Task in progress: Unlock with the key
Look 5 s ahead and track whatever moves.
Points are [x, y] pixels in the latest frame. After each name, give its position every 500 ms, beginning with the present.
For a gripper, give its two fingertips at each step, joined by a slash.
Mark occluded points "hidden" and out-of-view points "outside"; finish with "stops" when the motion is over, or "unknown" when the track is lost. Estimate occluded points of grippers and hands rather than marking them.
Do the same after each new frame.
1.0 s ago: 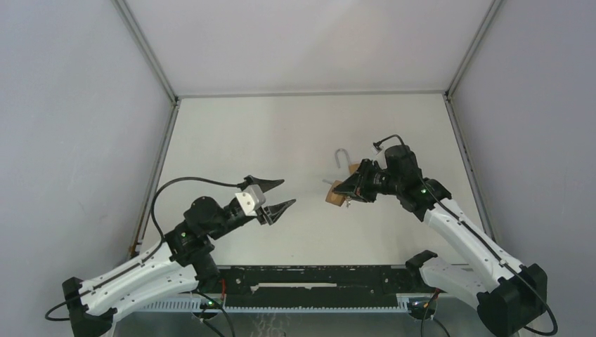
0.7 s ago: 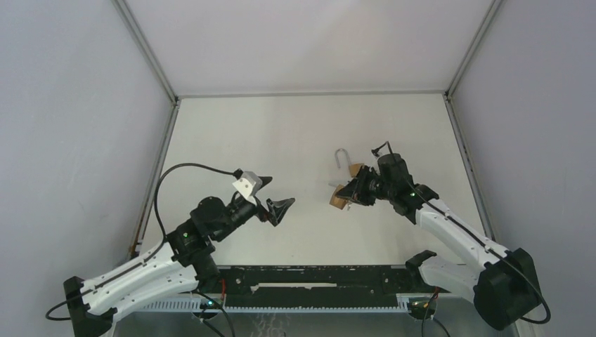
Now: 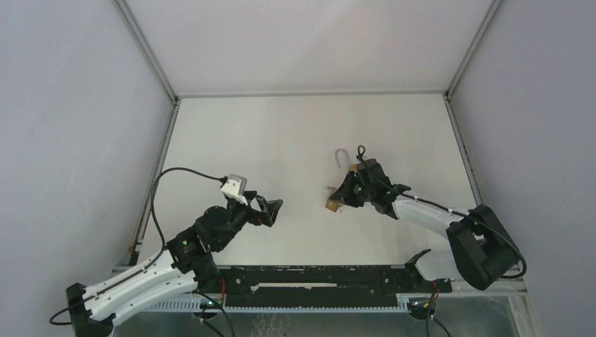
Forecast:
brass padlock with keys: [333, 200] [325, 200] [316, 198] [315, 193] stops
robot's left gripper: [257, 192]/[281, 199] [257, 196]/[280, 202] [257, 197]/[280, 203] [257, 198]/[279, 204] [257, 198]/[280, 204] [257, 199]/[279, 205] [236, 195]/[263, 198] [197, 173]/[227, 170] [181, 162]/[210, 157] [183, 165]/[209, 158] [186, 164]/[212, 157]
robot's right gripper: [332, 198]/[334, 199] [322, 202]/[324, 202] [316, 198]/[318, 199] [314, 193]/[319, 195] [306, 186]/[320, 191] [316, 184]/[335, 189] [334, 166]/[355, 169] [362, 149]/[386, 154] [378, 146]/[404, 151] [388, 140]/[415, 147] [392, 162]/[418, 165]

